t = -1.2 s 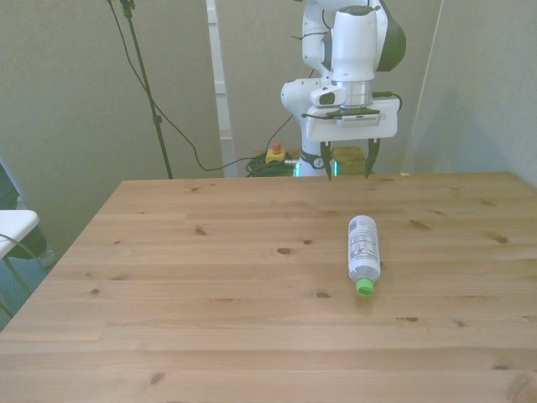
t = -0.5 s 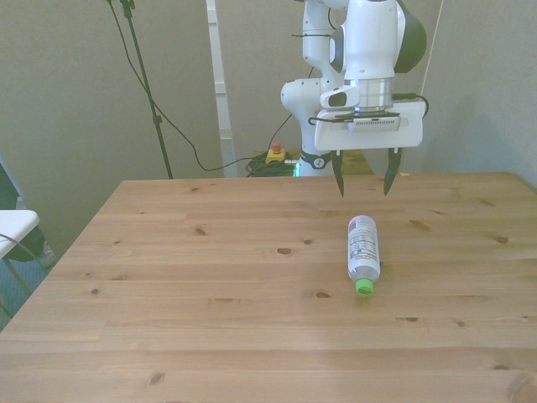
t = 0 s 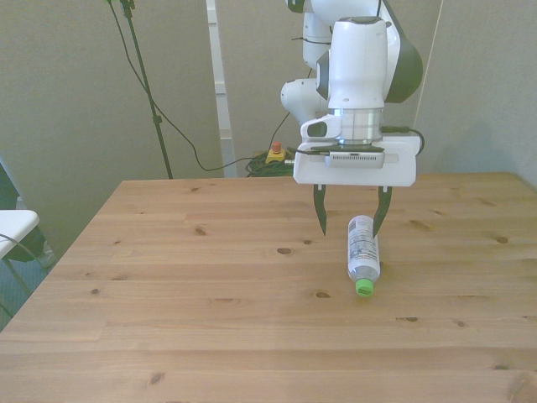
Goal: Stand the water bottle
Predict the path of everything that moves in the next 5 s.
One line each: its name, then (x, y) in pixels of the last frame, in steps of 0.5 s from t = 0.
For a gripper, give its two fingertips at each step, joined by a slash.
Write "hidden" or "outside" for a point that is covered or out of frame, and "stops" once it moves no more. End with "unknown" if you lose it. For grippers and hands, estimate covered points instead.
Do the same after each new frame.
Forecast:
white water bottle with green cap: (363, 253) (363, 253) (363, 253) (363, 253) (363, 253) (364, 249) (372, 236) (374, 227) (365, 233) (366, 243) (369, 249)
white gripper with black fingers: (325, 236)/(373, 238) (332, 276)/(382, 280) (339, 292)/(389, 297) (338, 296)/(381, 301) (344, 297)/(372, 301) (353, 286)/(375, 288) (370, 246)/(393, 248) (374, 215)/(399, 218) (362, 213)/(385, 217) (361, 218)/(385, 222) (362, 223)/(387, 226)

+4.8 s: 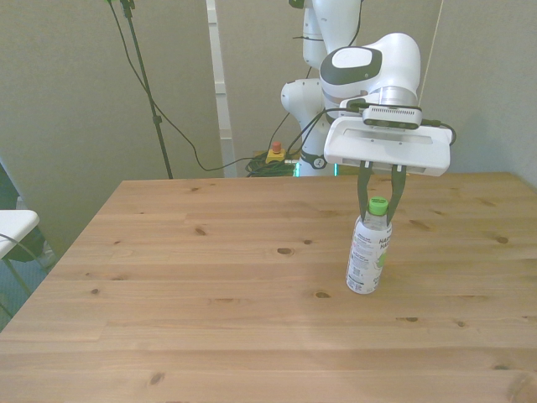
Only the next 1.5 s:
white gripper with black fingers: (363, 222)/(388, 226) (360, 223)/(385, 227) (351, 214)/(391, 218) (367, 189)/(425, 191)

